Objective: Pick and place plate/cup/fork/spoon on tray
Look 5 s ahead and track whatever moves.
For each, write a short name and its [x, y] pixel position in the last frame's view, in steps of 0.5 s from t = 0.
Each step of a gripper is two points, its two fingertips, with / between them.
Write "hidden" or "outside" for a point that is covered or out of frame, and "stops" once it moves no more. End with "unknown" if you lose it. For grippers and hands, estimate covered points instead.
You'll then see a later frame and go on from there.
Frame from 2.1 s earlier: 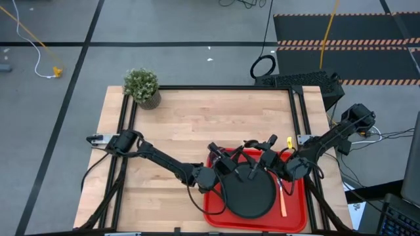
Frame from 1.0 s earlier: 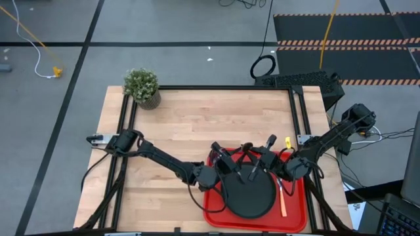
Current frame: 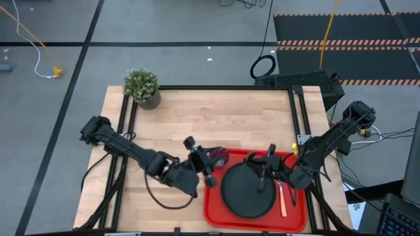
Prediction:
spoon with blue handle: [247, 161] [256, 185] [273, 200] [287, 199] [295, 194] [296, 193] [295, 192] stops
robot's left gripper: [219, 148]/[224, 155] [210, 156]/[213, 164] [206, 168]/[209, 177] stops
robot's right gripper: [244, 158]/[244, 158] [248, 186]/[248, 186] [267, 199]/[267, 199] [281, 199]/[281, 199] [290, 194]/[290, 193] [295, 193]/[295, 193] [291, 189]/[291, 189] [291, 187]/[291, 187] [292, 187]/[292, 187] [291, 190]/[294, 189] [291, 193]/[293, 192]

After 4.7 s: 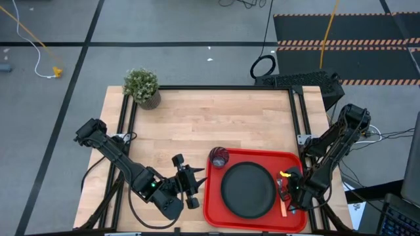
robot's left gripper: [205, 169]/[208, 177] [205, 169]/[208, 177] [206, 170]/[209, 178] [208, 169]/[211, 178] [208, 169]/[211, 178] [208, 169]/[211, 178] [208, 169]/[211, 178] [208, 169]/[211, 178] [208, 169]/[211, 178] [208, 167]/[210, 175] [208, 150]/[208, 152]
robot's right gripper: [291, 192]/[293, 191] [291, 193]/[293, 192] [282, 197]/[283, 197] [286, 201]/[286, 201] [287, 201]/[287, 201] [288, 204]/[288, 204] [290, 204]/[290, 204] [292, 206]/[292, 206] [295, 209]/[295, 209] [291, 212]/[291, 212] [274, 180]/[274, 180]

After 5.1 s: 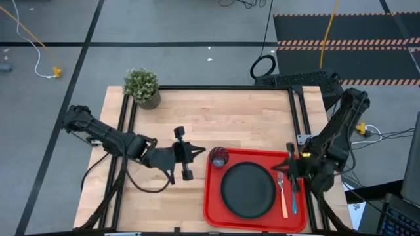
robot's left gripper: [207, 148]/[207, 149] [195, 152]/[195, 152] [182, 154]/[182, 154] [178, 147]/[177, 148] [178, 144]/[178, 144] [178, 144]/[178, 144] [178, 144]/[178, 144] [178, 144]/[178, 144] [174, 143]/[174, 144] [169, 140]/[169, 140] [168, 138]/[168, 138]
robot's right gripper: [272, 171]/[272, 171] [264, 163]/[264, 163] [254, 161]/[254, 161] [251, 155]/[251, 155] [254, 147]/[254, 147] [259, 142]/[259, 142] [264, 143]/[264, 143] [263, 142]/[263, 142] [262, 137]/[262, 137] stops

